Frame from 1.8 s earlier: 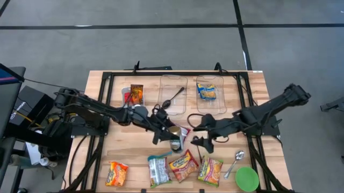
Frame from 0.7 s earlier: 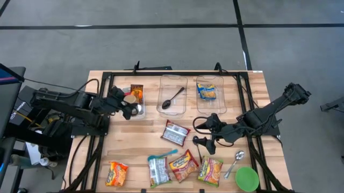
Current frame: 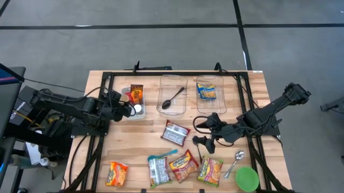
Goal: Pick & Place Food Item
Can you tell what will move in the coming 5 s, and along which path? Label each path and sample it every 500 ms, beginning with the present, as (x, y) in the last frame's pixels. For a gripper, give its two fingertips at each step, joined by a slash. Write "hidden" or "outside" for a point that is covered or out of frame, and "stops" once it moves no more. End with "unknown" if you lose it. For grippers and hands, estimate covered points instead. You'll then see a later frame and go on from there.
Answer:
robot's left gripper: (122, 96)/(130, 100) (124, 98)/(133, 102) (125, 101)/(133, 105) (125, 101)/(134, 106) (126, 103)/(135, 108) (125, 102)/(134, 107) (126, 101)/(133, 105) (129, 99)/(135, 101) (139, 103)/(139, 105) (144, 116)/(137, 121) (152, 134)/(148, 139)

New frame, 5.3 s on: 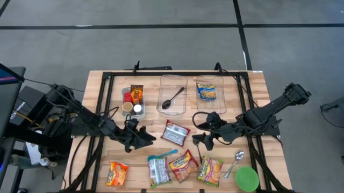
robot's left gripper: (156, 139)/(153, 143) (157, 146)/(154, 150) (162, 154)/(161, 158) (154, 162)/(154, 164) (151, 161)/(151, 163) (151, 161)/(151, 163) (152, 162)/(152, 163) (153, 162)/(153, 164) (154, 161)/(153, 163) stops
robot's right gripper: (193, 136)/(197, 127) (196, 135)/(202, 129) (193, 142)/(201, 137) (192, 148)/(198, 143) (188, 152)/(195, 147) (185, 156)/(191, 151) (186, 153)/(190, 149) (190, 154)/(193, 150) (193, 155)/(196, 151) (193, 148)/(196, 144) (189, 150)/(191, 146)

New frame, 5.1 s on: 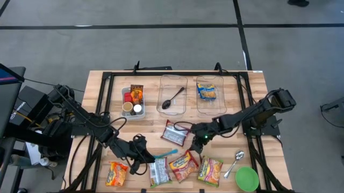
robot's right gripper: (189, 150)/(191, 146) (187, 153)/(189, 150) (187, 155)/(190, 152) (186, 155)/(189, 152) (185, 155)/(188, 153) (183, 160)/(186, 157) (183, 160)/(185, 157) (184, 161)/(186, 158) (185, 160)/(187, 158) stops

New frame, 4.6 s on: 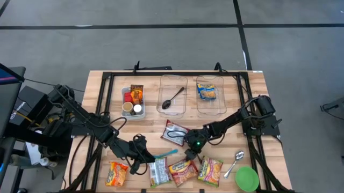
red and yellow ramen packet: (184, 171) (184, 171) (183, 171) (182, 170) (182, 152) (189, 128) (196, 114) (202, 107) (207, 104) stops
robot's right gripper: (186, 161)/(187, 159) (187, 160)/(187, 160) (185, 160)/(186, 160) (182, 160)/(182, 160) (184, 148)/(184, 148) (188, 127)/(188, 127) (202, 101)/(202, 101) (210, 95)/(210, 95) (207, 98)/(207, 98) stops

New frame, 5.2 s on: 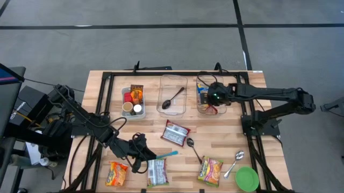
robot's right gripper: (206, 102)/(206, 102) (210, 101)/(210, 101) (217, 100)/(217, 100) (218, 101)/(218, 101) (213, 105)/(213, 105) (212, 105)/(212, 105) (214, 106)/(216, 105) (219, 107)/(221, 106) (220, 105)/(223, 105) (218, 102)/(220, 101) (212, 108)/(214, 107)

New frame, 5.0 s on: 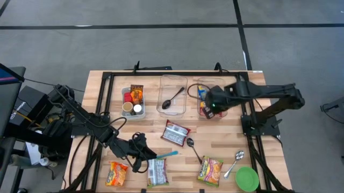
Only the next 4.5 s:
robot's left gripper: (157, 156)/(157, 157) (157, 156)/(157, 158) (154, 163)/(153, 165) (143, 158)/(143, 160) (143, 158)/(143, 161) (147, 158)/(145, 165) (149, 158)/(146, 167) (151, 160)/(148, 168) (150, 161)/(149, 165) (150, 163)/(150, 164)
robot's right gripper: (212, 108)/(214, 107) (216, 130)/(218, 128) (218, 138)/(220, 136) (213, 142)/(216, 141) (211, 142)/(213, 141) stops

